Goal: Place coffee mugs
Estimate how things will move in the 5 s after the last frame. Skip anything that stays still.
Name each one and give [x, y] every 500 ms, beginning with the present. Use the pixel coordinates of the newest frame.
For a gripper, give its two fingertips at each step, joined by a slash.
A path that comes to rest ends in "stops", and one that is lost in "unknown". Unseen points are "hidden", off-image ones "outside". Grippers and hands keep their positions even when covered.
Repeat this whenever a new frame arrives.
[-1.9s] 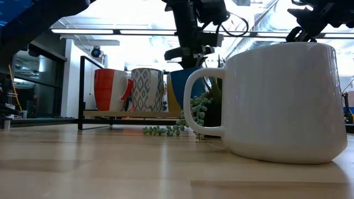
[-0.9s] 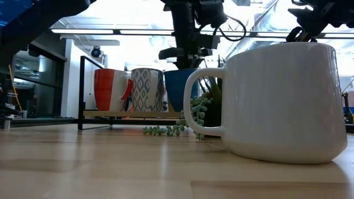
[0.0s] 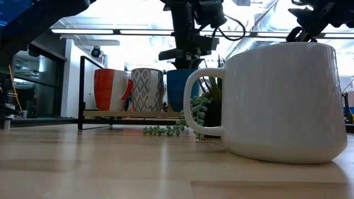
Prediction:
robot's left gripper: [192, 77]/[189, 78] [191, 76]/[188, 78] [193, 68]/[191, 70] [187, 56]/[184, 57] outside outside [14, 34]/outside [27, 87]/[16, 82] [57, 90]/[51, 84] [65, 84]/[60, 77] [66, 82]/[61, 74]
robot's right gripper: outside/[291, 9] outside/[291, 9] outside/[291, 9] outside/[292, 10] [302, 3]/[293, 16] [312, 10]/[303, 23] [316, 14]/[308, 28] [303, 20]/[299, 33] [289, 14]/[286, 25] [280, 21]/[277, 34] [266, 57]/[263, 65]

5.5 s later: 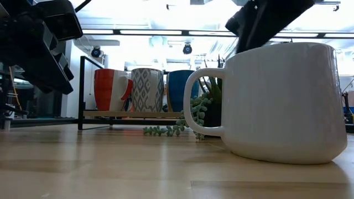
white mug: [278, 103] [278, 103] [278, 103] [278, 103] [278, 103] [269, 102] [228, 62] [188, 4] [192, 9] [196, 17] [204, 32]
robot's right gripper: [251, 53]/[242, 58] [249, 62]/[238, 66] [236, 62]/[225, 65] [240, 92]/[228, 92] [241, 100]/[229, 100] [234, 108]/[226, 107] [213, 77]/[213, 77] outside [184, 14]/[184, 14] [199, 11]/[199, 11] [207, 27]/[207, 27]

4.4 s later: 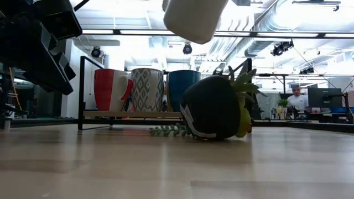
white mug: [195, 13] [202, 32] [211, 36] [209, 48] [209, 64] [211, 67] [212, 73] [213, 78] [213, 80] [212, 87] hidden
robot's left gripper: [68, 78]/[62, 71] [68, 79]/[62, 72] [67, 81]/[61, 74] [66, 81]/[60, 74] [66, 81]/[59, 74] [66, 81]/[59, 75] [63, 81]/[55, 75] [61, 84]/[53, 78] stops
robot's right gripper: [195, 13]/[195, 13] [205, 24]/[205, 24] [214, 31]/[214, 31] [212, 45]/[212, 45] [211, 60]/[211, 60] [215, 64]/[215, 64] [215, 70]/[215, 70] [215, 75]/[215, 75] [215, 78]/[215, 78] [215, 85]/[215, 85] [215, 90]/[215, 90]

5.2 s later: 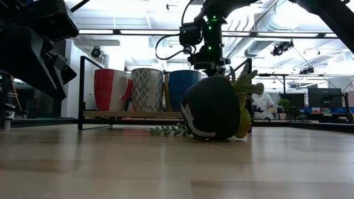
succulent in black pot: [217, 104] [217, 104] [217, 104] [217, 104] [217, 104] [217, 104] [217, 104] [215, 104] [209, 104] [203, 103] [190, 102]
robot's left gripper: [61, 84]/[53, 78] [61, 84]/[53, 78] [61, 84]/[53, 78] [61, 84]/[53, 78] [61, 84]/[53, 78] [61, 84]/[53, 78] [85, 68]/[80, 60] [95, 53]/[89, 45] stops
robot's right gripper: [215, 90]/[215, 90] [217, 94]/[217, 94] [216, 94]/[217, 94] [216, 95]/[217, 93] [217, 77]/[218, 76] [227, 31]/[228, 33] [237, 40]/[237, 42] [228, 69]/[230, 71] [223, 75]/[225, 77] [197, 75]/[200, 78] [177, 81]/[181, 86]

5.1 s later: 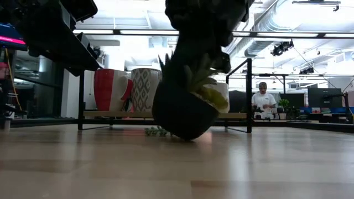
succulent in black pot: [187, 101] [170, 103] stops
robot's left gripper: [96, 53]/[90, 45] [96, 53]/[90, 46] [90, 52]/[83, 43] [54, 47]/[44, 35] outside outside outside outside outside outside outside
robot's right gripper: [172, 80]/[176, 85] [150, 56]/[154, 62] outside outside outside outside outside outside outside outside outside

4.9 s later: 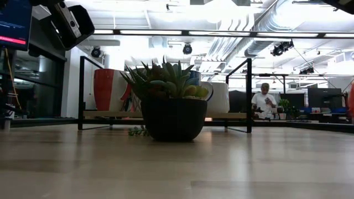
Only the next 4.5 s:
red lattice-patterned mug: hidden hidden hidden hidden hidden [222, 67] [222, 86] [223, 90] stops
robot's right gripper: outside outside outside [296, 13]/[296, 13] [220, 40]/[220, 40] [214, 68]/[214, 68] [217, 88]/[217, 88] stops

